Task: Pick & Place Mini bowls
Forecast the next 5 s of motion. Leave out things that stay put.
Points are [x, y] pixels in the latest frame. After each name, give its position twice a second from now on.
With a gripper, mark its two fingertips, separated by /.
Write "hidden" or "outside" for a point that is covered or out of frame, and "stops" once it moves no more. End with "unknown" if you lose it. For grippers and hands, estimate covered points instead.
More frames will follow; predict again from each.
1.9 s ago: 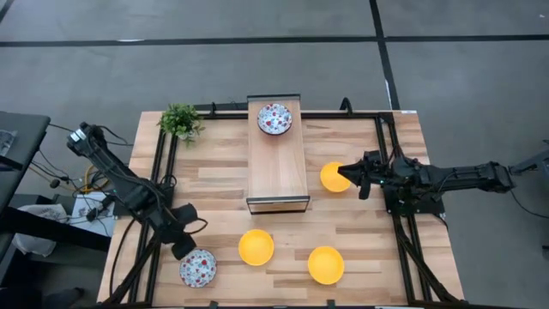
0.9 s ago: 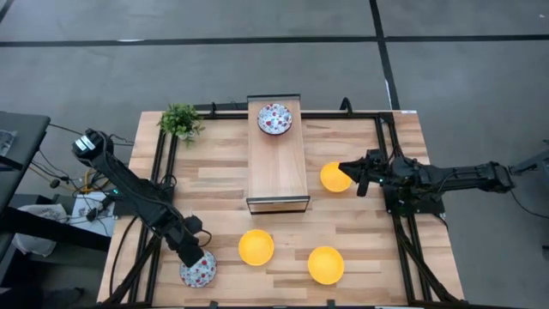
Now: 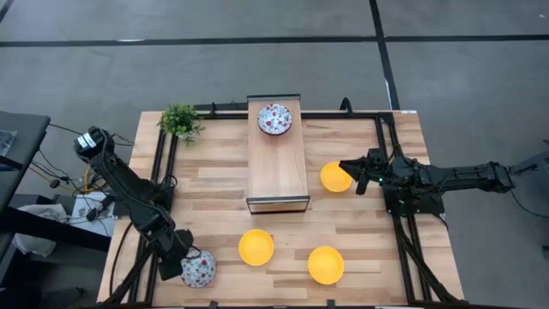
robot's left gripper: [167, 262]/[169, 271] [188, 262]/[188, 270] [192, 269]/[189, 278] [180, 283]/[175, 294] [185, 274]/[181, 285] [183, 273]/[176, 283] [184, 270]/[177, 280] stops

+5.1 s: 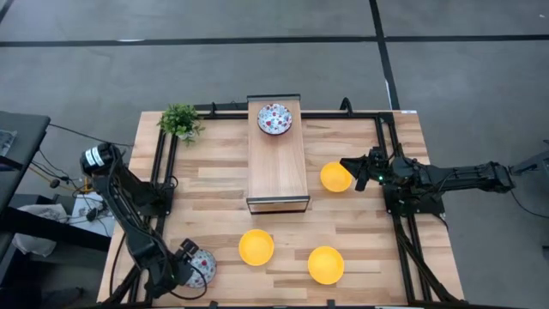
floral patterned bowl: [197, 268] [197, 261] [195, 252] [192, 238] [200, 212] [211, 182] [234, 142] [260, 118] [266, 101] [271, 99] [272, 103]
robot's left gripper: [188, 270]/[180, 279] [186, 274]/[185, 276] [185, 267]/[185, 267] [185, 251]/[184, 252] [194, 230]/[194, 231] [211, 198]/[211, 199] [233, 158]/[233, 159] [259, 134]/[259, 135] [263, 114]/[263, 115] [269, 116]/[269, 116] [268, 120]/[268, 120]

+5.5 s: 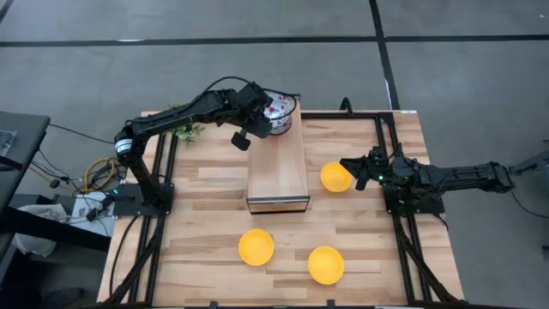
robot's left gripper: [266, 125]/[266, 125] [265, 129]/[265, 129] [267, 130]/[267, 131] [266, 129]/[266, 129] [270, 127]/[268, 131] [268, 122]/[266, 126] [272, 125]/[270, 129] [271, 120]/[270, 125] [269, 123]/[267, 127] [267, 108]/[267, 113] [267, 110]/[267, 112]

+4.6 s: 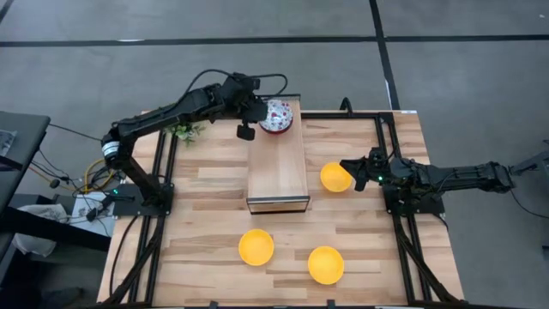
robot's left gripper: [267, 108]/[266, 112] [267, 109]/[267, 111] [266, 110]/[266, 112] [266, 107]/[266, 108] [262, 110]/[262, 111] [268, 112]/[268, 113] [276, 120]/[276, 121] [265, 105]/[265, 107] [225, 160]/[225, 160] [215, 199]/[216, 199] [218, 196]/[218, 197]

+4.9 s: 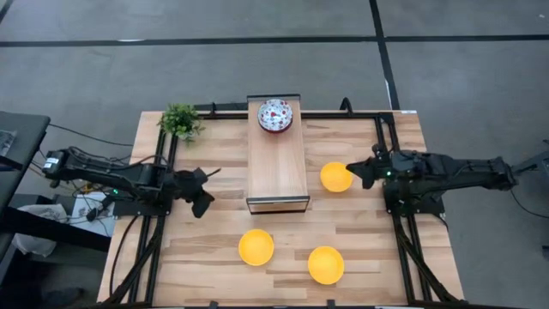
yellow bowl: [336, 177] [336, 177] [336, 177] [337, 175] [338, 174] [337, 173] [336, 170] [339, 157] [325, 157] [293, 169] [278, 166]
robot's left gripper: [214, 200]/[214, 200] [223, 189]/[223, 189] [224, 188]/[224, 188] [224, 189]/[224, 189] [224, 189]/[224, 189] [225, 189]/[225, 189] [225, 189]/[225, 189] [226, 188]/[226, 189] [230, 186]/[230, 186] stops
robot's right gripper: [345, 167]/[347, 166] [355, 171]/[358, 170] [353, 174]/[359, 173] [347, 174]/[354, 174] [348, 175]/[353, 175] [348, 176]/[349, 176] [344, 170]/[344, 170] [351, 151]/[351, 151] [339, 153]/[339, 153] [303, 164]/[303, 164] [288, 161]/[288, 161]

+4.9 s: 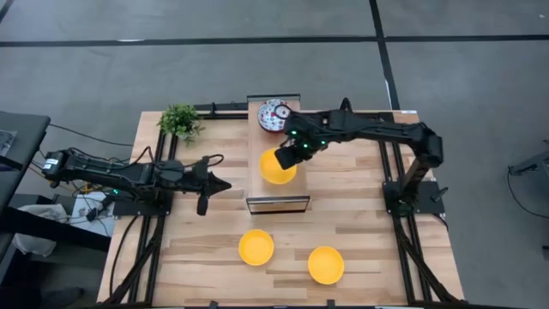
robot's left gripper: [232, 186]/[232, 186] [232, 191]/[232, 192] [232, 192]/[232, 193] [232, 192]/[232, 193] [232, 192]/[232, 193] [233, 190]/[233, 191] [222, 218]/[221, 218] [227, 236]/[227, 237] [230, 254]/[229, 254] [234, 256]/[234, 257] [235, 256]/[235, 257]
robot's right gripper: [289, 160]/[289, 160] [288, 161]/[288, 161] [286, 158]/[287, 158] [285, 158]/[289, 156] [310, 140]/[312, 137] [320, 149]/[322, 146] [324, 158]/[325, 156] [330, 158]/[331, 155] [336, 175]/[336, 172] [359, 171]/[358, 168] [349, 177]/[349, 175]

